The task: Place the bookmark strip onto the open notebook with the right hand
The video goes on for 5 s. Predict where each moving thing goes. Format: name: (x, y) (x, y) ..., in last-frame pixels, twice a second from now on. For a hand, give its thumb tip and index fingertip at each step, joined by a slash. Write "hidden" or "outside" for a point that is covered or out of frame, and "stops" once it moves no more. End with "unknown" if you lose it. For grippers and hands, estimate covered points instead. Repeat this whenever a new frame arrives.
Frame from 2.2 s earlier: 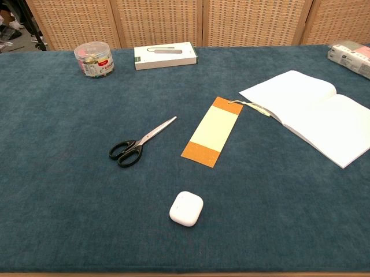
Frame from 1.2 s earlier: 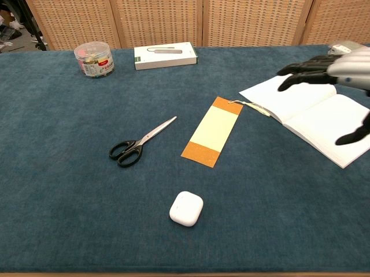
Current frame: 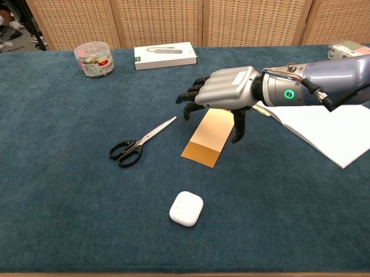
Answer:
yellow and orange bookmark with tassel: (214, 131) (214, 131) (218, 128) (226, 80) (282, 35) (337, 37) (339, 82) (335, 99) (336, 103) (334, 106) (331, 112)
right robot hand: (234, 141)/(187, 119) (237, 143)/(192, 122) (233, 137)/(202, 121) (238, 92)/(209, 73) (292, 47)/(267, 26) (347, 48)/(324, 28) (348, 92)/(325, 75) (344, 108)/(321, 92) (344, 113)/(321, 97) (342, 117)/(320, 99) (339, 121)/(318, 103)

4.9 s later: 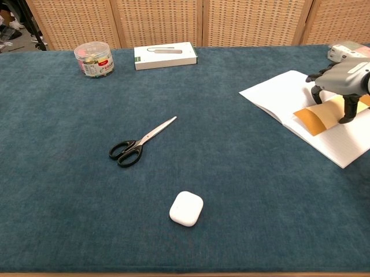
yellow and orange bookmark with tassel: (332, 111) (327, 113) (323, 111) (323, 111) (323, 111) (323, 111) (324, 113) (327, 115) (329, 116) (331, 116) (332, 118)
right robot hand: (341, 121)/(320, 103) (335, 122)/(313, 104) (334, 117)/(306, 95) (324, 104)/(295, 81) (315, 110)/(290, 99) (321, 115)/(298, 111) (327, 115)/(304, 113) (329, 121)/(305, 119) (331, 123)/(307, 121) (332, 124)/(309, 121) (334, 126)/(309, 123)

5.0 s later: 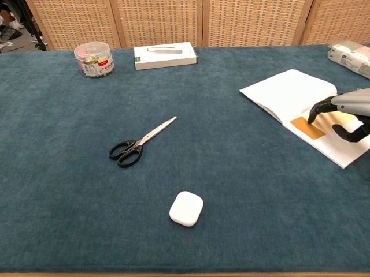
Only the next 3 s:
right robot hand: (334, 126)/(309, 123) (331, 127)/(306, 123) (329, 135)/(305, 124) (328, 132)/(302, 117) (335, 109)/(311, 89) (369, 55)/(357, 19) outside

